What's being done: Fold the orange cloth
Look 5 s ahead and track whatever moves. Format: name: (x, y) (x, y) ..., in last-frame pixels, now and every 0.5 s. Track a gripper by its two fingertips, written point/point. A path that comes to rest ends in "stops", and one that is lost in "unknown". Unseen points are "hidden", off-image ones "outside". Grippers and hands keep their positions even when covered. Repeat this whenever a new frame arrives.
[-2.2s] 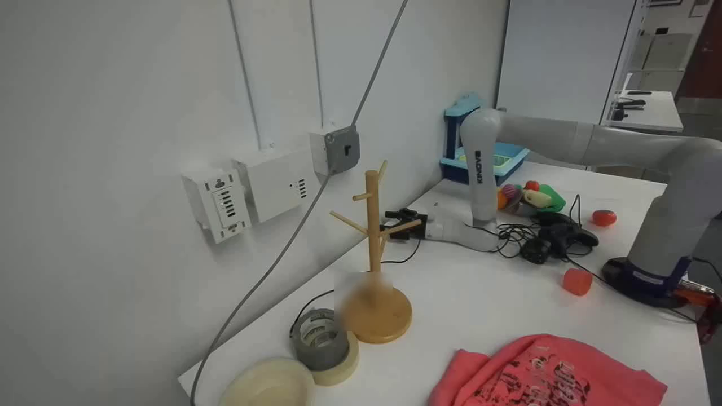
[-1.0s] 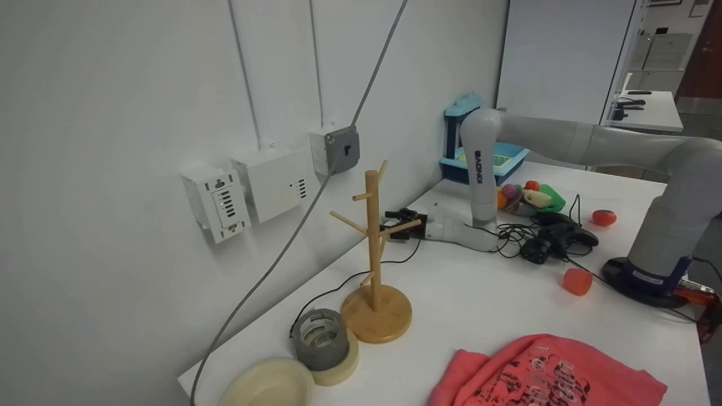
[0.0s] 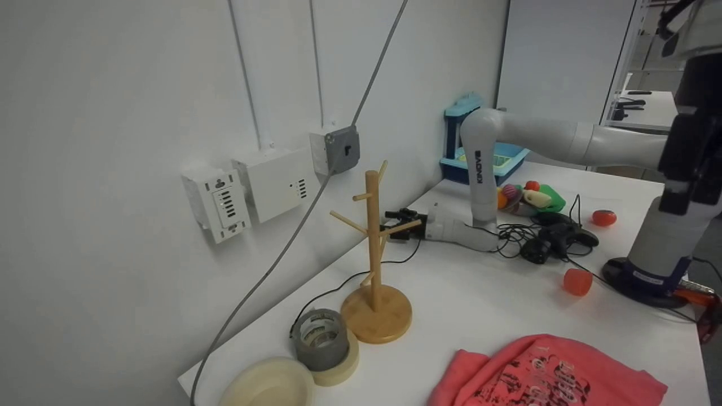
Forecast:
gripper: (703, 203)/(674, 213) (702, 262)/(673, 280) (705, 281)/(678, 303) (703, 288)/(678, 312) (668, 327)/(652, 367) (641, 405)/outside outside outside outside outside outside

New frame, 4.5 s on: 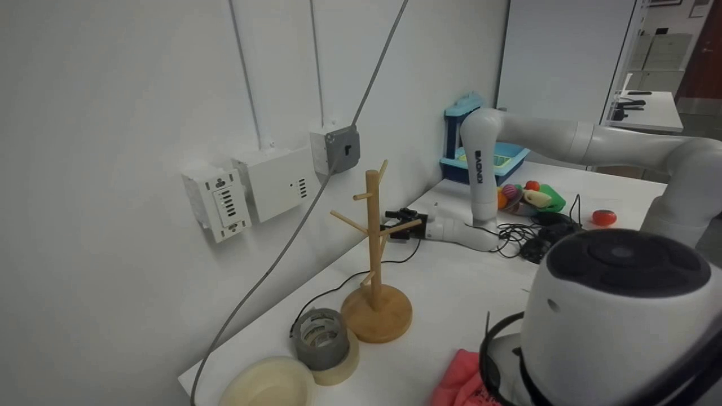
orange cloth: (546, 380) (546, 380) (546, 380) (546, 380) (545, 380) (544, 381) (540, 383) (535, 384) (541, 377) (556, 360) (566, 356)
gripper: outside outside outside outside outside outside outside outside (564, 376)/(560, 380) (607, 321)/(602, 323) (637, 328)/(631, 330)

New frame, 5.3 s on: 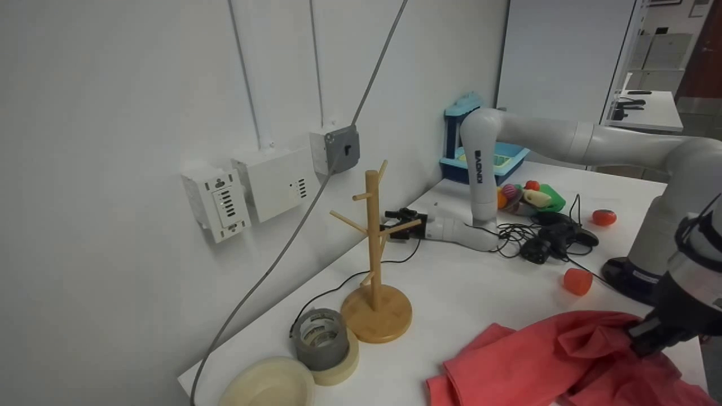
gripper: (643, 350)/(637, 352) (634, 330)/(628, 331) (649, 326)/(618, 333) (642, 308)/(590, 324) (614, 309)/(567, 329) (565, 337)/(521, 357) (533, 378)/(490, 401) (511, 387)/outside (499, 390)/outside (491, 388)/(488, 390) (507, 359)/(504, 361)

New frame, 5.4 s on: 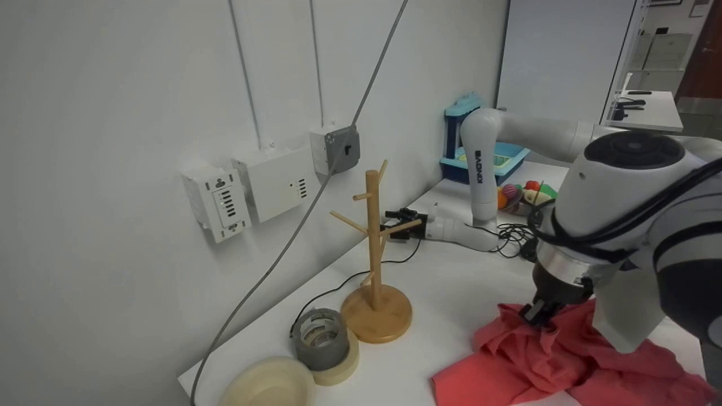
orange cloth: (570, 360) (578, 358) (594, 357) (594, 358) (589, 360) stops
gripper: (538, 322)/(536, 324) (602, 313)/(600, 315) (671, 316)/(668, 318) (707, 314)/(691, 325) (715, 305)/(673, 334) (646, 317)/(605, 349) (572, 334)/(532, 363) (523, 366)/(484, 396) (490, 377)/outside (469, 371)/(435, 401) (451, 372)/(429, 390)

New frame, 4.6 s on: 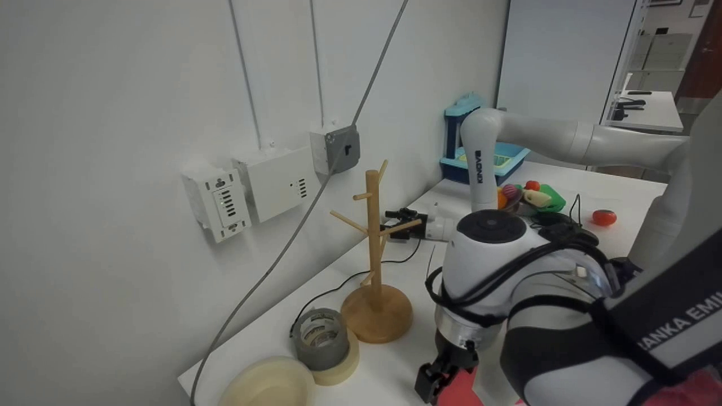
orange cloth: (589, 360) (589, 361) (592, 361) (601, 360) (609, 358) (620, 357) (625, 355) (619, 359) stops
gripper: (465, 369)/(432, 398) (448, 372)/(430, 387) (443, 369)/(440, 371) (483, 349)/(480, 351) (544, 318)/(541, 320) (617, 317)/(612, 318) (694, 327)/(680, 331) (709, 305)/(661, 318) (691, 297)/(643, 314) (670, 287)/(636, 309) (669, 286)/(636, 309)

